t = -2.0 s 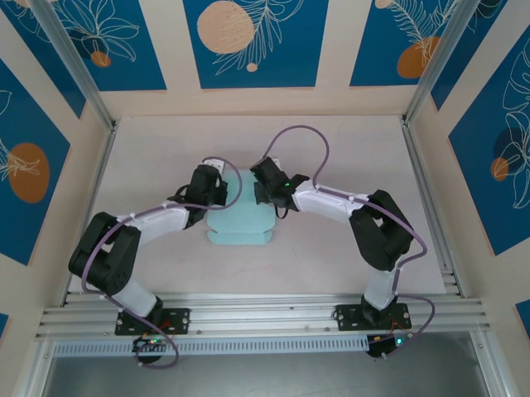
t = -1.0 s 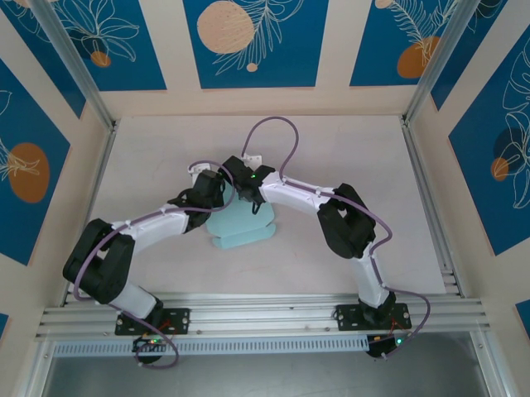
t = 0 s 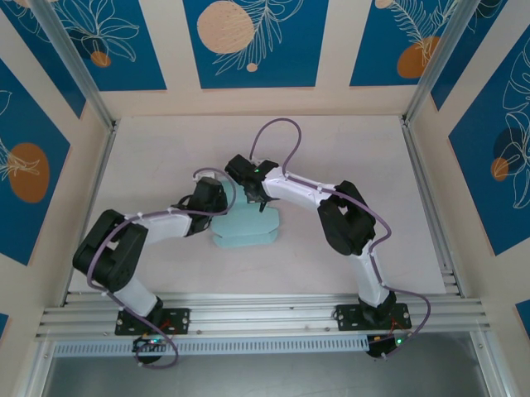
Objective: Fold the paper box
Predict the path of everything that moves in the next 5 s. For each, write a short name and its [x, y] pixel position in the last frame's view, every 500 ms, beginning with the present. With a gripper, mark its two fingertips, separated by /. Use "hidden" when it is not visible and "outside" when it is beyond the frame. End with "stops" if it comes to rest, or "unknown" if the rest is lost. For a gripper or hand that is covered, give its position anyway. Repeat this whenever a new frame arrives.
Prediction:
light blue paper box: [243, 213] [239, 213] [238, 212] [241, 209] [247, 207] [258, 225] [253, 221] [253, 220] [253, 220] [252, 218] [251, 215]
robot's left gripper: [211, 199]/[220, 198] [214, 198]/[215, 198] [211, 200]/[212, 200] [206, 203]/[216, 198] [201, 193]/[225, 182] [168, 197]/[191, 183] [181, 206]/[203, 193] [183, 203]/[205, 192] [198, 215]/[211, 211] [203, 219]/[214, 217] [211, 220]/[220, 219]
robot's right gripper: [266, 191]/[268, 191] [262, 191]/[263, 191] [259, 189]/[260, 189] [262, 187]/[263, 187] [266, 185]/[267, 184] [269, 203]/[270, 202] [266, 209]/[274, 202] [251, 184]/[263, 175] [292, 169]/[303, 166] [302, 239]/[308, 240] [276, 238]/[280, 239]

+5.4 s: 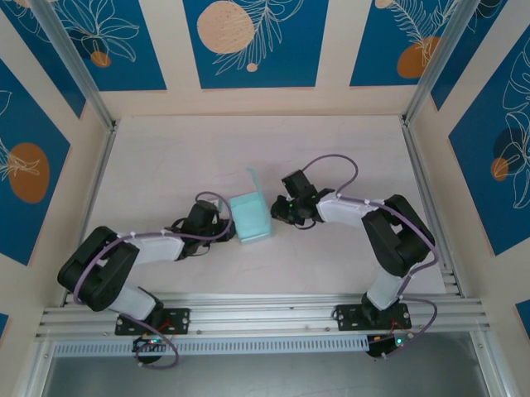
light blue paper box: [251, 213] [259, 208] [261, 208] [261, 208] [256, 202] [251, 193] [257, 193] [260, 193] [260, 193] [258, 193] [256, 192]
robot's left gripper: [225, 229]/[233, 228] [238, 245]/[248, 245] [193, 211]/[213, 207] [218, 199]/[239, 198] [228, 200]/[246, 201] [233, 213]/[250, 213] [230, 211]/[249, 212] [205, 196]/[228, 201] [208, 183]/[227, 190] [216, 178]/[231, 184] [222, 181]/[232, 184]
robot's right gripper: [274, 214]/[278, 215] [280, 191]/[284, 193] [305, 217]/[315, 220] [278, 249]/[300, 253] [257, 233]/[279, 239] [259, 213]/[281, 219] [270, 204]/[291, 210] [289, 200]/[310, 202] [286, 188]/[303, 185] [282, 181]/[297, 177] [279, 181]/[290, 179]

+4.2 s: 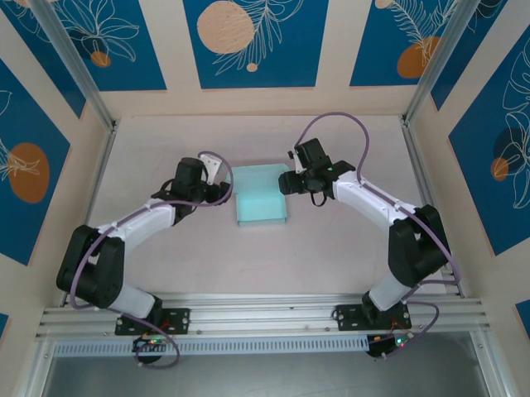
light blue paper box: [260, 193] [257, 192] [255, 192] [252, 191] [250, 189] [249, 184] [246, 188] [244, 197] [240, 208] stops
robot's left gripper: [210, 179]/[228, 186] [219, 179]/[232, 185] [224, 180]/[231, 182] [231, 181]/[231, 181] [227, 181]/[227, 181] [227, 178]/[227, 178] [225, 185]/[225, 185] [222, 195]/[224, 195] [216, 211]/[224, 211] [202, 208]/[220, 207] [196, 192]/[215, 192]
robot's right gripper: [285, 184]/[302, 181] [280, 181]/[293, 178] [277, 181]/[286, 180] [276, 182]/[277, 182] [272, 178]/[272, 177] [270, 170]/[270, 170] [266, 180]/[267, 180] [266, 189]/[267, 189] [263, 197]/[264, 197] [261, 199]/[261, 199] [260, 201]/[261, 200]

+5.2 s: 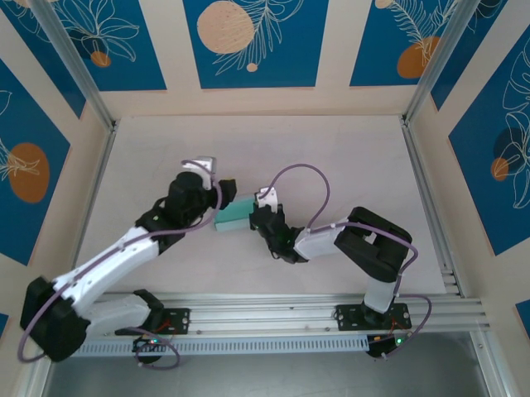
light blue paper box: [236, 213] [243, 212] [247, 213] [249, 215] [249, 216] [249, 216] [249, 216] [248, 215] [247, 215] [244, 213] [242, 212]
robot's left gripper: [214, 179]/[232, 181] [231, 197]/[244, 199] [232, 204]/[244, 206] [234, 205]/[246, 207] [234, 207]/[246, 208] [235, 207]/[246, 208] [233, 208]/[245, 209] [210, 204]/[225, 204] [213, 203]/[224, 203] [218, 203]/[224, 202] [220, 201]/[223, 200]
robot's right gripper: [260, 202]/[260, 202] [260, 213]/[267, 212] [256, 226]/[273, 219] [254, 236]/[282, 222] [267, 221]/[287, 216] [270, 218]/[288, 217] [267, 221]/[283, 222] [267, 220]/[283, 221] [267, 219]/[283, 220] [266, 214]/[282, 216] [257, 211]/[271, 216]

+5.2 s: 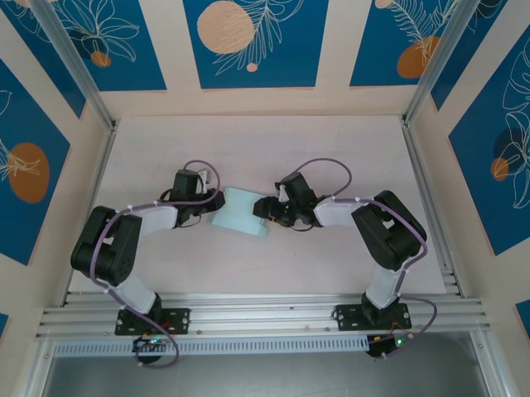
light blue paper box: [242, 212] [240, 206] [244, 202] [248, 210] [251, 216] [252, 219] [254, 218] [256, 217] [256, 223] stops
robot's left gripper: [220, 200]/[223, 199] [218, 197]/[221, 196] [199, 190]/[221, 191] [232, 202]/[246, 233] [243, 211]/[249, 237] [244, 217]/[247, 231] [249, 214]/[251, 228] [251, 216]/[253, 227] [252, 216]/[254, 230] [250, 209]/[254, 234] [240, 195]/[247, 218]
robot's right gripper: [255, 211]/[269, 217] [253, 209]/[262, 214] [258, 206]/[264, 212] [264, 209]/[269, 216] [266, 215]/[272, 223] [265, 212]/[274, 225] [288, 196]/[297, 212] [299, 195]/[314, 203] [285, 210]/[302, 208] [278, 205]/[291, 201] [278, 209]/[291, 205]

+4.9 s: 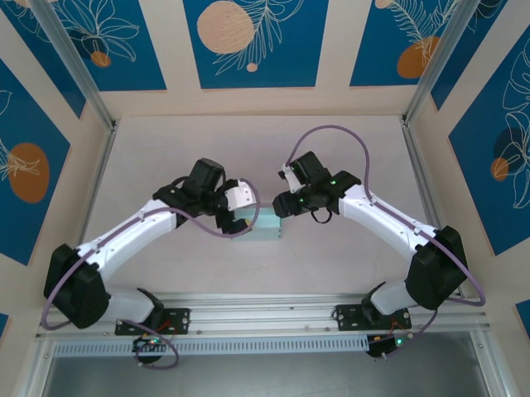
robot's left gripper: [245, 196]/[251, 223] [218, 199]/[229, 213] [221, 205]/[227, 213] [225, 209]/[227, 211] stops
robot's right gripper: [278, 208]/[292, 203] [281, 213]/[294, 208] [279, 213]/[290, 209] [281, 213]/[285, 211] [282, 212]/[284, 211] [280, 210]/[282, 210] [278, 211]/[280, 210] [275, 211]/[280, 211] [276, 213]/[279, 213] [273, 209]/[276, 209] [271, 203]/[273, 203]

